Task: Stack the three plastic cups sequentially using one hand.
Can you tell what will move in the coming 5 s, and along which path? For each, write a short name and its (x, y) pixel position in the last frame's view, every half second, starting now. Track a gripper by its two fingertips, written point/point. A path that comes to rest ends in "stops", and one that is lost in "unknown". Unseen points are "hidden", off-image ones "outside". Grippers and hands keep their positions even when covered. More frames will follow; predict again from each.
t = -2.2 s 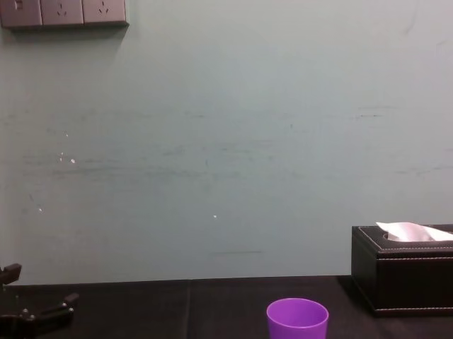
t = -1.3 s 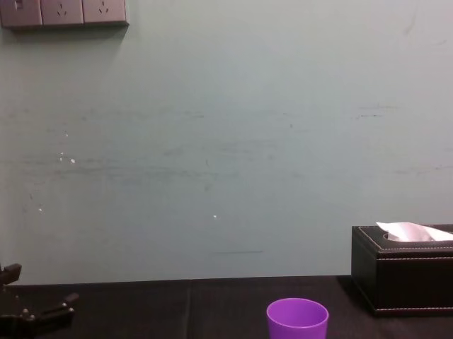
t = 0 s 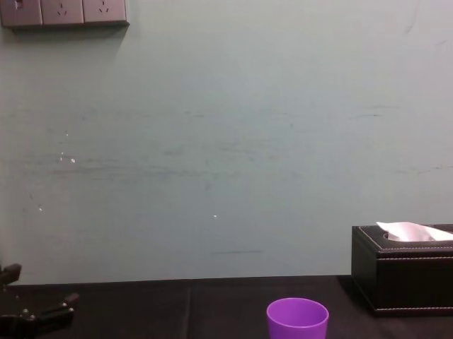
lime green plastic cup: hidden hidden hidden (444, 311) (411, 278) (355, 256) (319, 256) (305, 260) (301, 268) (299, 277) (297, 291)
right gripper: outside outside outside (413, 299)/(446, 275) (379, 266)/(411, 246) (322, 245)/(353, 227) (286, 247)/(317, 228) (273, 252)/(304, 233) (270, 260)/(300, 240) (268, 269)/(298, 249) (266, 278)/(299, 256)

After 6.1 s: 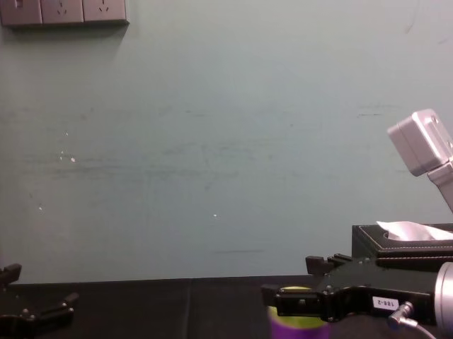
right gripper: (264, 295)/(309, 265) (264, 295)/(309, 265) (313, 298)/(353, 267) (372, 326)/(405, 301) (388, 338)/(420, 330) outside outside outside outside outside outside

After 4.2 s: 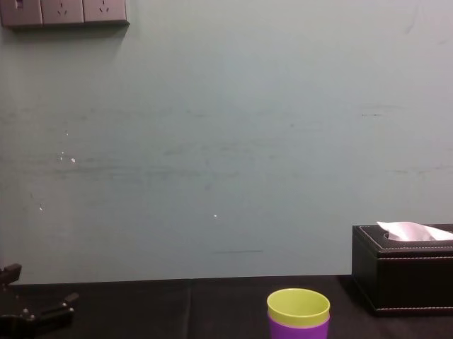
blue plastic cup: hidden hidden hidden hidden hidden (340, 318) (331, 291) (319, 257) (311, 254) (304, 258) (303, 262)
right gripper: outside outside outside outside outside (318, 316)/(343, 285) (308, 287)/(332, 261) (297, 252)/(320, 231) (289, 249)/(312, 228) (282, 253)/(305, 232) (281, 257)/(304, 236)

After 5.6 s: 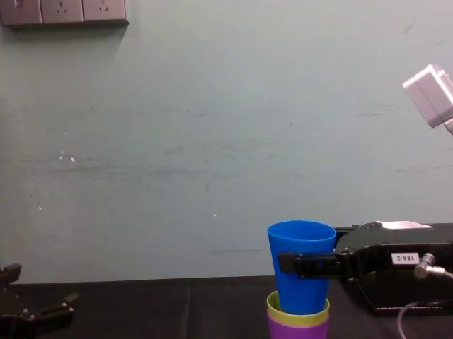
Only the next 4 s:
blue plastic cup: (302, 268) (299, 276) (298, 290) (298, 306) (298, 323) stops
right gripper: (280, 262)/(302, 241) (278, 272)/(300, 250) (276, 277)/(302, 252) (274, 280)/(306, 252) (274, 280)/(308, 251) (313, 275)/(349, 248) (357, 281)/(397, 254) (393, 307)/(430, 278) (394, 311)/(431, 282)

